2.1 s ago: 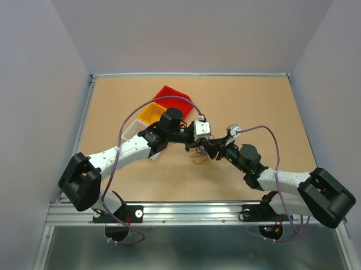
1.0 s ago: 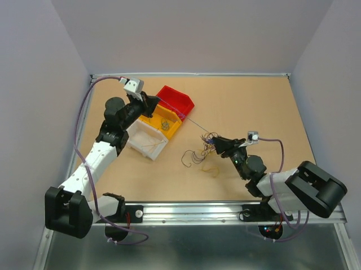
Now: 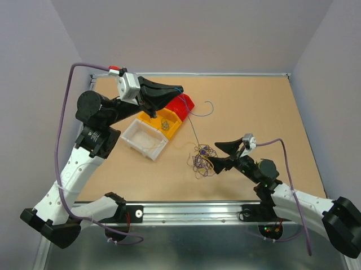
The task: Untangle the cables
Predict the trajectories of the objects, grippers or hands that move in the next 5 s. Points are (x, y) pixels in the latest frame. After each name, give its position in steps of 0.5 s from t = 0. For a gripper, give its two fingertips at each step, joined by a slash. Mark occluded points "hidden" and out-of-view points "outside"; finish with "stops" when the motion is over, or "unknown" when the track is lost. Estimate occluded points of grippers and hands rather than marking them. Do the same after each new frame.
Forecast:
tangled bundle of thin cables: (203, 160) (186, 164) (203, 145) (196, 158) (189, 166) (188, 157) (197, 163) (201, 162) (203, 157) (206, 156) (208, 157)
thin blue cable: (195, 117) (206, 127) (214, 126) (208, 132) (202, 133) (195, 128) (147, 69) (115, 46) (152, 66) (166, 91) (165, 99)
thin yellow cable: (204, 159) (191, 186) (181, 153) (183, 152) (181, 160) (178, 151) (181, 154) (181, 155) (181, 153) (183, 153) (184, 153)
robot's left gripper: (182, 88)/(182, 88) (207, 105)/(207, 105) (208, 107)/(208, 107) (206, 109)/(206, 109) (206, 110)/(206, 110) (203, 108)/(203, 108) (149, 62)/(149, 62) (119, 29)/(119, 29) (153, 52)/(153, 52) (160, 83)/(160, 83) (156, 76)/(156, 76)
robot's right gripper: (204, 157)/(213, 144) (197, 169)/(201, 151) (192, 151)/(200, 134) (204, 158)/(211, 140) (188, 157)/(194, 139) (182, 155)/(183, 153) (199, 166)/(201, 165) (202, 160)/(205, 159) (203, 151)/(206, 149) (207, 148)/(210, 146) (208, 150)/(211, 148)

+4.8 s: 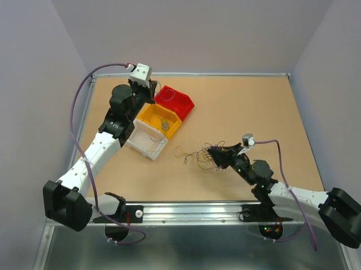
tangled bundle of thin cables: (208, 156) (208, 157) (209, 158) (210, 159) (210, 160) (210, 160) (210, 160) (209, 161) (210, 162) (210, 163) (211, 173)
thin blue cable: (162, 108) (167, 88) (169, 101) (166, 113) (154, 96) (144, 92) (148, 102) (159, 113) (167, 116) (165, 120) hidden
robot's left gripper: (156, 82)/(156, 82) (156, 59)/(156, 59) (157, 78)/(157, 78) (151, 91)/(151, 91) (143, 79)/(143, 79) (120, 73)/(120, 73) (143, 86)/(143, 86) (158, 108)/(158, 108) (160, 118)/(161, 118) (156, 103)/(164, 110) (165, 116)/(176, 129)
robot's right gripper: (208, 148)/(211, 146) (208, 151)/(211, 149) (208, 151)/(211, 149) (208, 152)/(211, 150) (208, 153)/(211, 151) (207, 153)/(210, 151) (207, 153)/(210, 151) (208, 154)/(210, 151) (207, 156)/(210, 154) (207, 157)/(210, 155) (207, 159)/(211, 156)

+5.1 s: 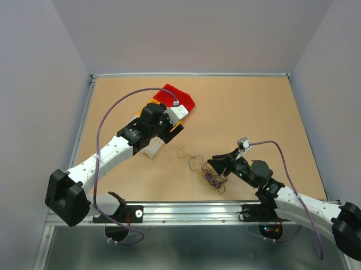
thin yellow cable: (187, 155) (188, 157) (188, 157) (188, 157) (188, 157) (188, 157) (188, 157) (189, 157) (191, 159) (192, 161) (185, 153)
robot's left gripper: (164, 119)/(174, 132) (162, 133)/(167, 139) (151, 127)/(151, 127) (140, 131)/(140, 131) (132, 115)/(144, 121) (166, 129)/(176, 146) (181, 146)/(185, 164) (180, 151)/(180, 151) (175, 134)/(182, 150) (186, 138)/(191, 154) (186, 148)/(186, 148)
robot's right gripper: (207, 159)/(211, 156) (207, 160)/(212, 156) (208, 159)/(212, 156) (208, 159)/(212, 156) (205, 164)/(211, 160) (204, 164)/(211, 160) (204, 165)/(211, 160) (202, 174)/(208, 171) (202, 171)/(202, 171) stops

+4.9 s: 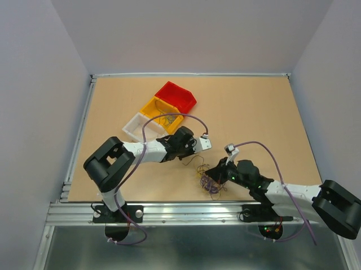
tangled bundle of thin cables: (210, 180) (205, 164) (213, 161) (220, 166) stops
thin yellow cable: (193, 160) (153, 127) (129, 116) (136, 128) (145, 133) (142, 128) (142, 129) (146, 135) (146, 137) stops
robot's left gripper: (187, 150)/(187, 150) (149, 112)/(149, 112) (100, 105)/(100, 105) (117, 111)/(117, 111) (133, 117)/(133, 117) (130, 114)/(130, 114) (127, 110)/(127, 110) (140, 120)/(140, 120) (142, 134)/(143, 136) (133, 116)/(144, 123) (150, 124)/(162, 137)
robot's right gripper: (204, 172)/(204, 172) (212, 156)/(212, 156) (226, 150)/(226, 150) (229, 151)/(239, 154) (226, 153)/(238, 155) (224, 154)/(236, 156) stops

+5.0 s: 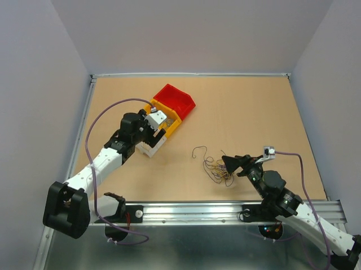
robot's left gripper: (148, 123)/(160, 135) (158, 134)/(164, 144) (151, 134)/(151, 134) (143, 134)/(143, 134) (135, 121)/(141, 124) (134, 120)/(144, 125) (135, 130)/(135, 130) (135, 129)/(135, 129) (138, 131)/(138, 131) stops
robot's right gripper: (223, 156)/(234, 156) (222, 156)/(234, 155) (222, 156)/(234, 156) (222, 156)/(233, 156) (222, 156)/(233, 155) (222, 156)/(233, 155) (222, 156)/(233, 155) (214, 161)/(224, 156) (173, 156)/(182, 146) (150, 146)/(157, 134) (148, 133)/(148, 133)

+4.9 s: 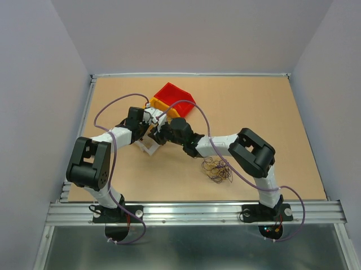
tangled bundle of thin cables: (217, 169) (217, 169) (217, 169) (217, 169) (217, 169) (217, 169) (217, 169) (217, 169) (217, 169) (214, 172) (211, 175)
red plastic bin: (175, 100) (174, 99) (172, 98) (174, 98) (180, 100) (184, 102) stops
robot's left gripper: (138, 133)/(138, 133) (132, 125)/(132, 125) (131, 121)/(131, 121) (130, 120)/(130, 120) (136, 118)/(136, 118) (137, 118)/(137, 118) (135, 123)/(144, 129) (138, 117)/(153, 129) (200, 124)/(208, 143) (199, 135)/(205, 153) (193, 128)/(199, 145)
robot's right gripper: (147, 135)/(149, 132) (149, 140)/(149, 140) (144, 134)/(144, 134) (150, 134)/(150, 134) (153, 136)/(154, 135) (152, 137)/(159, 133) (161, 145)/(172, 137) (195, 157)/(209, 152) (213, 159)/(226, 161) (215, 168)/(218, 168) (212, 167)/(212, 167)

